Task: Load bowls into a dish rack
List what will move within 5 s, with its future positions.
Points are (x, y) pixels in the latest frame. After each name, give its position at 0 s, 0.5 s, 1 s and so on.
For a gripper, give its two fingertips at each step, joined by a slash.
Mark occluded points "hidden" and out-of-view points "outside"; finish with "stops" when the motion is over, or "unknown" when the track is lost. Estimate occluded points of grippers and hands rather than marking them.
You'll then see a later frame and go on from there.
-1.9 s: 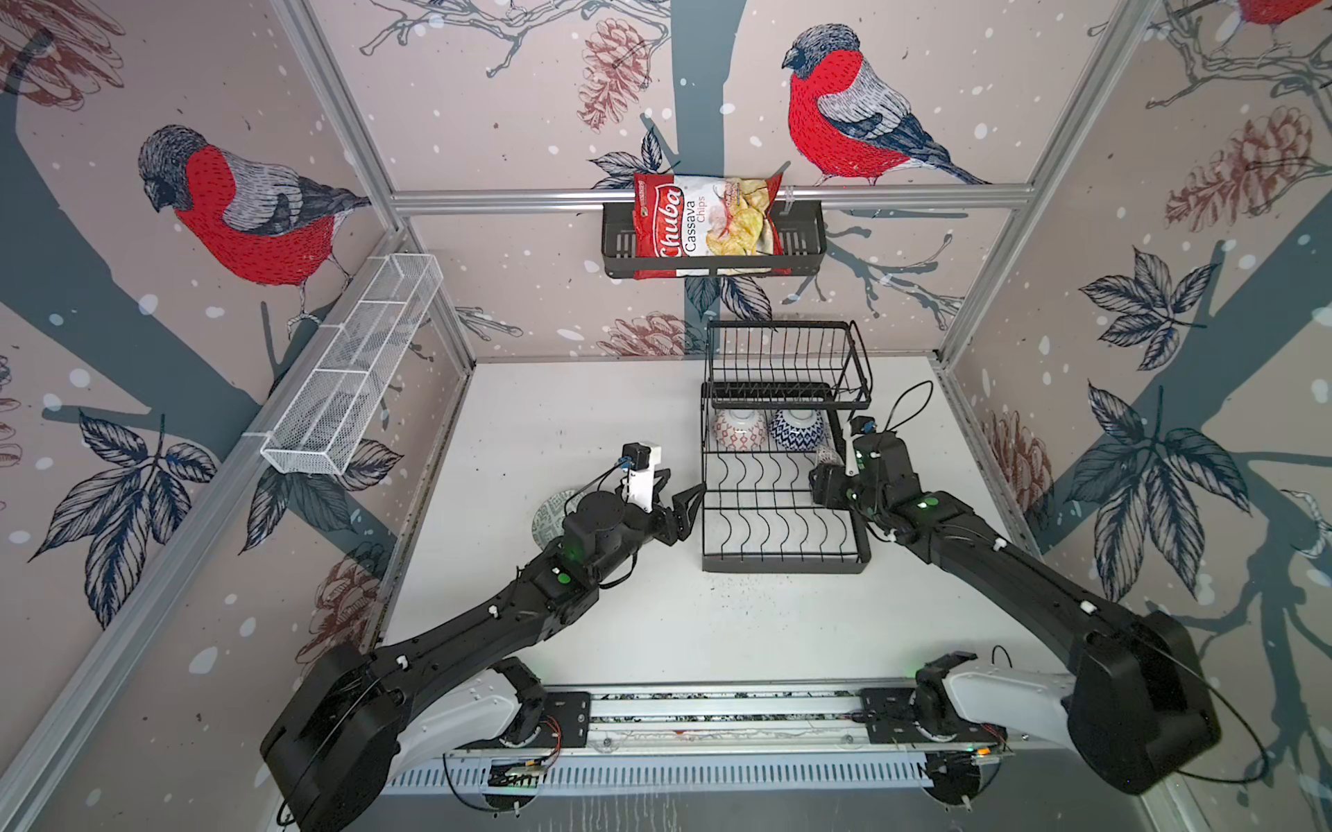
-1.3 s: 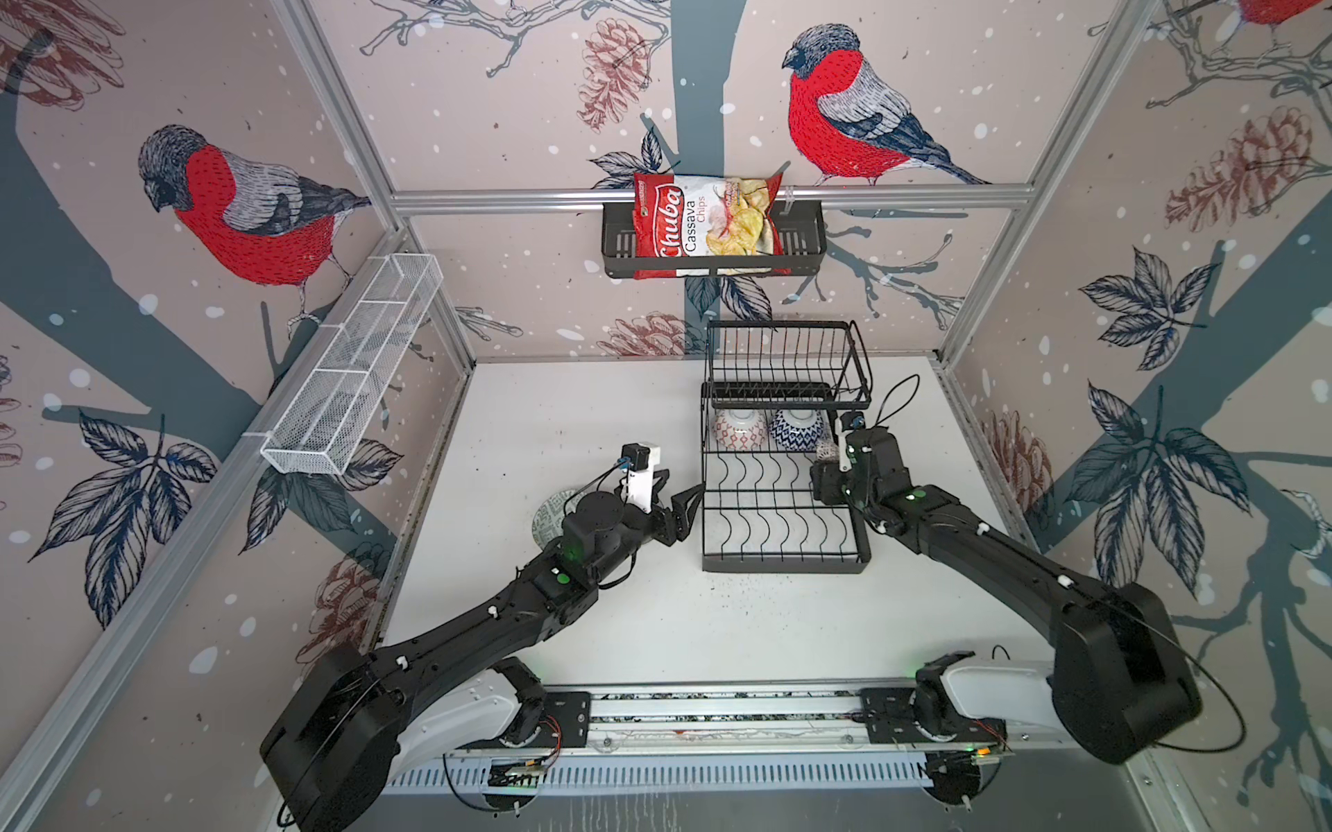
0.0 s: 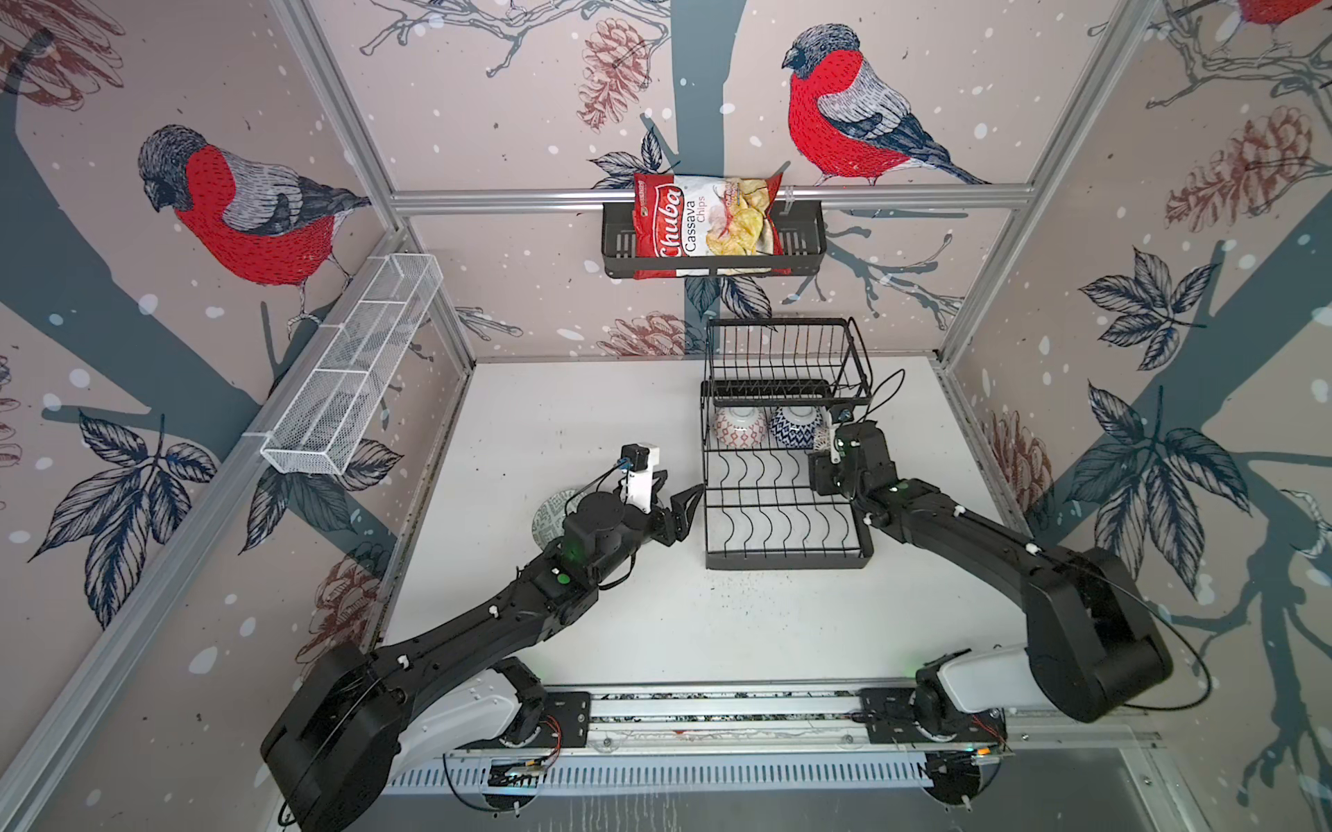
robot's right gripper: (811, 461)/(846, 457) (805, 466)/(840, 462) (803, 468)/(839, 462) (799, 482)/(841, 475) (804, 465)/(855, 460) (806, 458)/(859, 454) (818, 455)/(871, 458) (819, 462)/(871, 466) (820, 467)/(872, 475) (810, 459)/(862, 467) (784, 463)/(833, 464)

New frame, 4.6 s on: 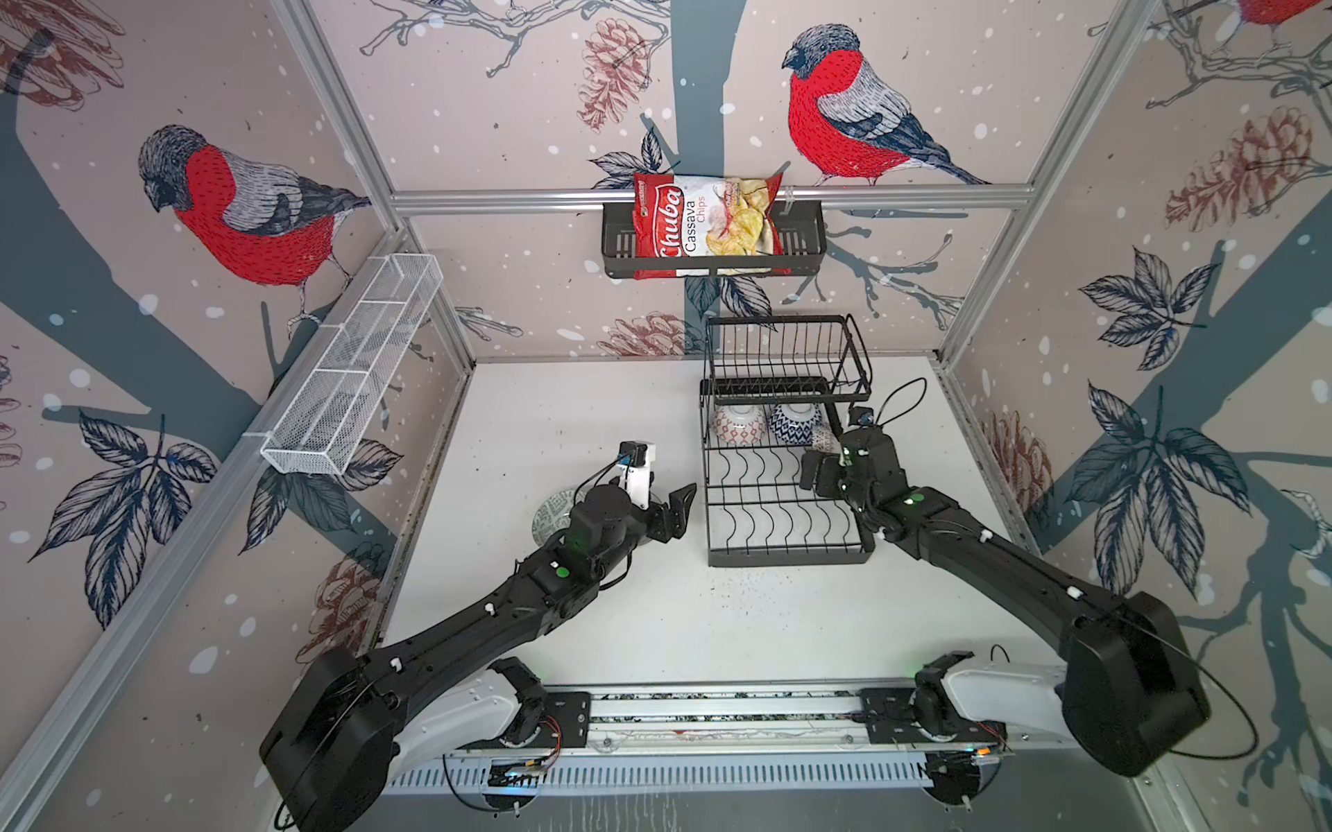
robot's left gripper: (654, 475)/(694, 486) (647, 487)/(687, 499) (654, 479)/(695, 493) (644, 472)/(690, 485) (632, 483)/(676, 495) (642, 517)/(676, 535) (636, 536)/(658, 549) (648, 540)/(650, 541) (649, 533)/(652, 534) (664, 508)/(667, 510) (688, 505)/(691, 507)
robot's right gripper: (803, 459)/(854, 465) (782, 463)/(830, 464) (746, 470)/(794, 464) (713, 455)/(762, 446) (716, 458)/(766, 449) stops

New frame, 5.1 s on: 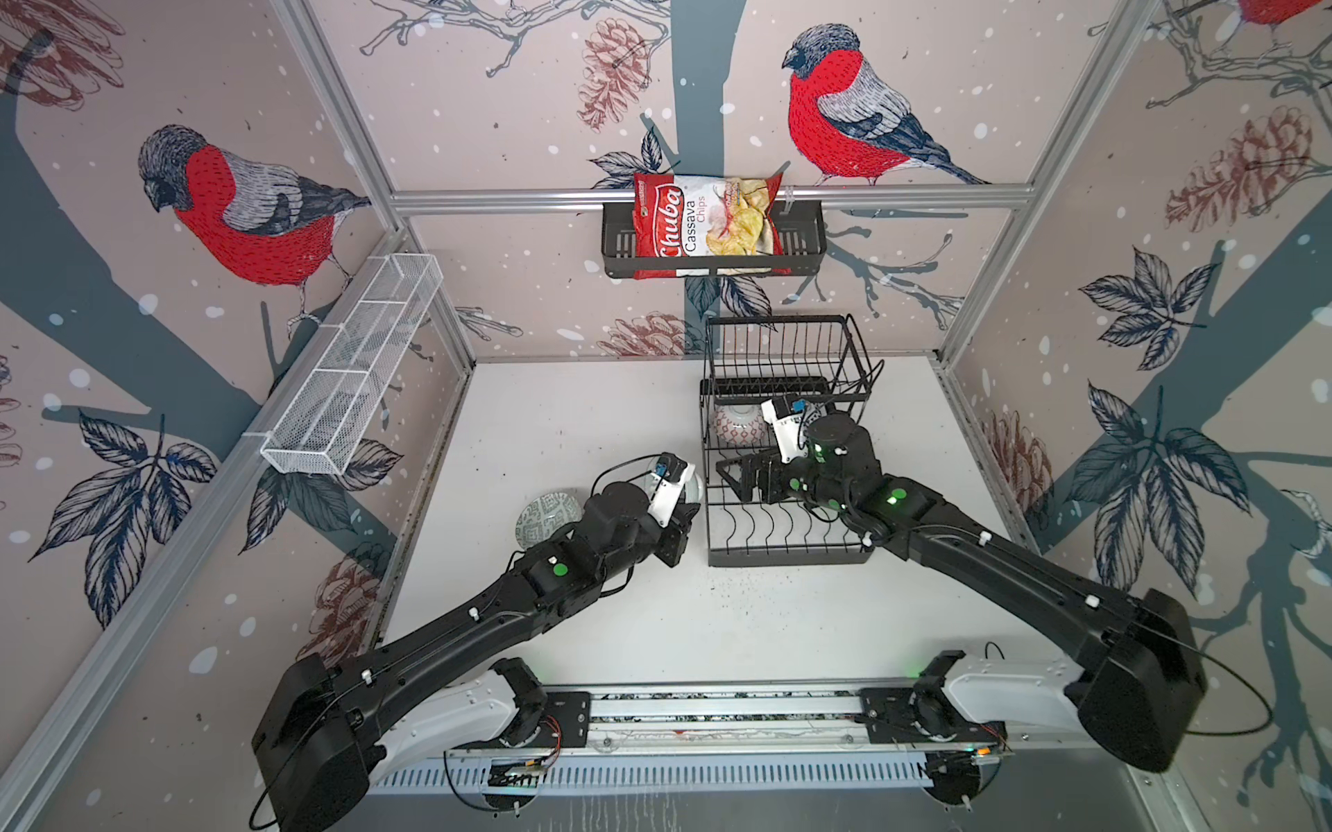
pale green bowl: hidden hidden hidden (722, 473) (724, 471) (725, 470) (726, 470) (727, 469) (734, 468) (761, 468) (783, 461)
robot's left gripper: (695, 504)/(698, 506) (722, 504)/(725, 506) (734, 495)/(737, 498) (739, 494)/(741, 497) (740, 492)/(743, 494) (738, 490)/(741, 493) (737, 489)/(740, 492) (731, 482)/(749, 500) (725, 482)/(746, 505) (703, 477)/(727, 499) (699, 475)/(723, 497)
robot's right gripper: (718, 466)/(758, 455) (721, 464)/(757, 453) (720, 471)/(753, 460) (708, 479)/(740, 469) (706, 477)/(738, 468) (707, 474)/(735, 468) (712, 473)/(737, 469) (714, 470)/(740, 466) (726, 473)/(754, 469) (752, 476)/(784, 473) (769, 477)/(804, 474)

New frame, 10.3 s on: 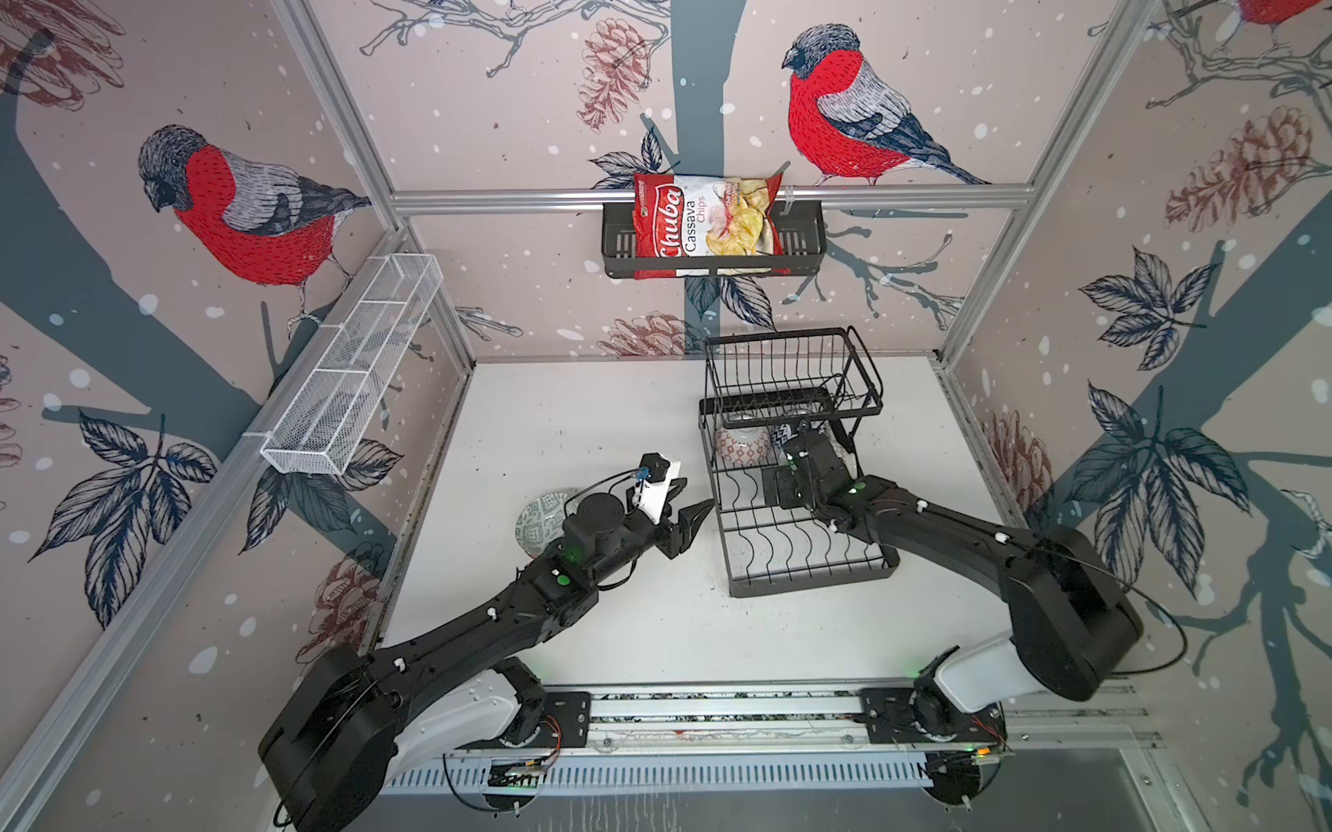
black two-tier dish rack: (797, 466) (798, 467) (801, 468) (805, 469) (809, 471) (814, 473) (820, 475) (827, 476) stops
pink bowl: hidden hidden (836, 461) (840, 466) (845, 470) (849, 474) (856, 477) (864, 478) (870, 480) stops
red-and-white patterned bowl: (743, 443) (744, 444) (749, 444) (758, 441) (766, 439) (770, 440) (778, 441) (787, 441) stops
blue-and-white patterned bowl: (797, 437) (798, 438) (804, 439) (817, 440) (827, 442) (832, 444) (839, 446) (848, 447) stops
pale green bowl: (789, 466) (790, 467) (791, 468) hidden hidden (818, 476) hidden hidden hidden hidden hidden
robot's left gripper: (688, 482)/(713, 501) (688, 482)/(714, 497) (713, 488)/(732, 493) (719, 500)/(724, 500) (726, 487)/(729, 488) (727, 485)/(730, 486) (732, 488)/(735, 489) (737, 488)/(741, 488) stops
robot's right gripper: (767, 475)/(817, 468) (763, 474)/(813, 470) (763, 478)/(813, 475) (764, 479)/(814, 476) (770, 479)/(822, 477) (764, 480)/(815, 470) (778, 492)/(829, 481) (785, 487)/(836, 481) (787, 486)/(838, 480) (784, 479)/(835, 465) (774, 450)/(827, 437)

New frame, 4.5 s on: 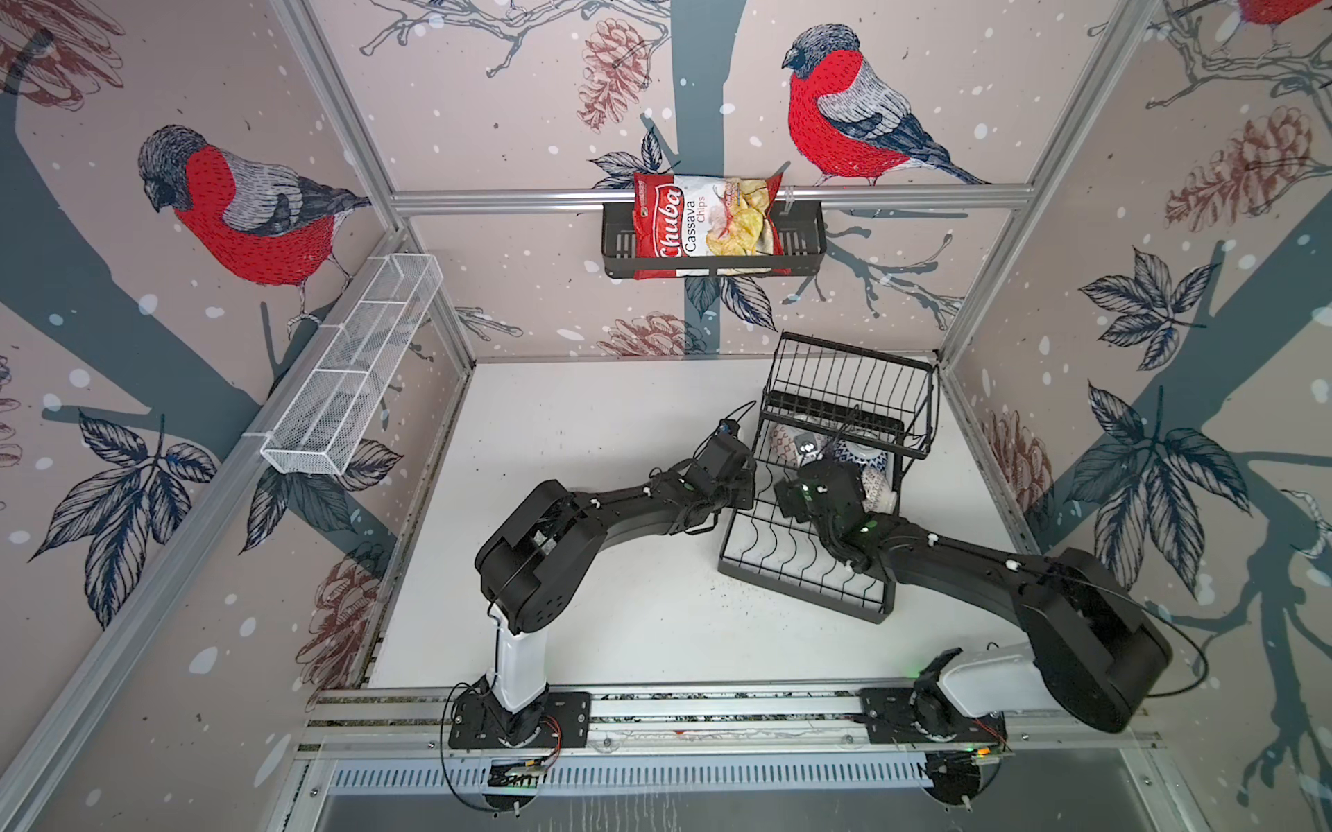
black two-tier dish rack: (830, 480) (830, 478) (827, 475) (823, 471) (816, 466) (801, 461) (791, 458) (786, 458) stops
pink bowl: (874, 489) (874, 489) (870, 487) (865, 484) (858, 480) (841, 476) (832, 472) (828, 472) (825, 472) (821, 466) (822, 459)
red-and-white patterned bowl: (795, 441) (795, 439) (792, 437) (789, 434) (783, 433) (768, 428) (760, 426) (755, 427) (750, 428) (743, 425) (741, 423)
blue-and-white patterned bowl: (853, 451) (853, 449) (850, 446) (847, 443) (843, 439) (828, 432) (818, 428) (813, 427) (808, 428) (801, 423) (799, 421)
pale green bowl: hidden hidden hidden hidden (822, 474) (808, 467) (799, 464) (794, 464) (792, 464) stops
robot's left gripper: (742, 483)/(745, 484) (742, 481)/(745, 482) (740, 479)/(743, 479) (739, 477)/(742, 477) (729, 472)/(732, 472) (713, 469)/(716, 469) (707, 470)/(710, 470) stops
robot's right gripper: (784, 479)/(835, 465) (774, 450)/(827, 437) (776, 436)/(829, 432) (805, 418)/(856, 426) (864, 387)/(915, 406) (912, 381)/(956, 404) (891, 376)/(927, 394) (880, 377)/(896, 384) (870, 374)/(877, 376) (857, 362)/(864, 365) (852, 353)/(873, 360)

